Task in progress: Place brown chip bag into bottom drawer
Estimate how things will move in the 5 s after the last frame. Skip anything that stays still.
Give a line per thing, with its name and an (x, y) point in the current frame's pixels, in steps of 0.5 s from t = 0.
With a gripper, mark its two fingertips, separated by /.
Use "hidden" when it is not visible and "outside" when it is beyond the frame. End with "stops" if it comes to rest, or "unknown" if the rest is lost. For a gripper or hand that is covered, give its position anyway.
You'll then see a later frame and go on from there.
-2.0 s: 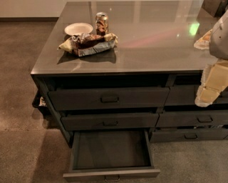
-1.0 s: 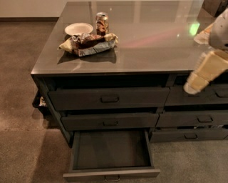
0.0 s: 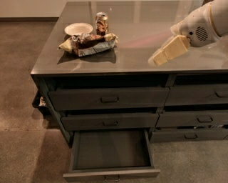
robot gripper: (151, 63)/(172, 29) (142, 61)/(161, 28) (133, 59)/(149, 27) (126, 57)/(140, 24) (124, 56)/(135, 19) (123, 56)/(133, 17) (120, 55)/(128, 13) (115, 52)/(119, 8) (111, 51)/(113, 10) (108, 51)/(109, 14) (104, 51)/(103, 26)

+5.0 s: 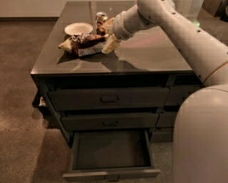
brown chip bag: (88, 44) (88, 42) (92, 43) (97, 45) (102, 48) (116, 57) (126, 70) (130, 86) (133, 102) (132, 113) (129, 119)
robot gripper: (104, 51)/(103, 26) (103, 45)/(102, 32) (107, 41)/(107, 33) (114, 39)/(114, 30) (120, 37)/(122, 28) (136, 46)/(136, 36) (149, 57)/(147, 49) (150, 74)/(148, 66) (149, 91)/(147, 85) (148, 103)/(145, 98) (145, 110)/(143, 105)

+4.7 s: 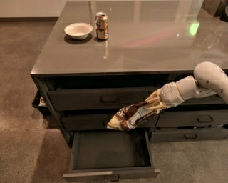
brown chip bag: (131, 116) (129, 121) (121, 130) (114, 140) (107, 147) (102, 152) (97, 156) (95, 159) (95, 158) (93, 156) (89, 155)
robot gripper: (147, 107)/(145, 102) (144, 112)/(142, 107) (137, 122)/(135, 117) (126, 133)/(126, 128) (118, 142)/(118, 137) (110, 149)/(111, 144) (105, 154)/(106, 149) (103, 157)/(104, 151) (103, 156)/(104, 151) (102, 155)/(103, 149) (98, 153)/(100, 147)

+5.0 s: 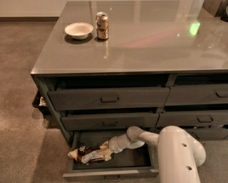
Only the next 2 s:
robot gripper: (98, 153)/(100, 147) (98, 153)/(99, 148) (99, 156)/(99, 146) (101, 161)/(100, 143) (103, 165)/(100, 140)

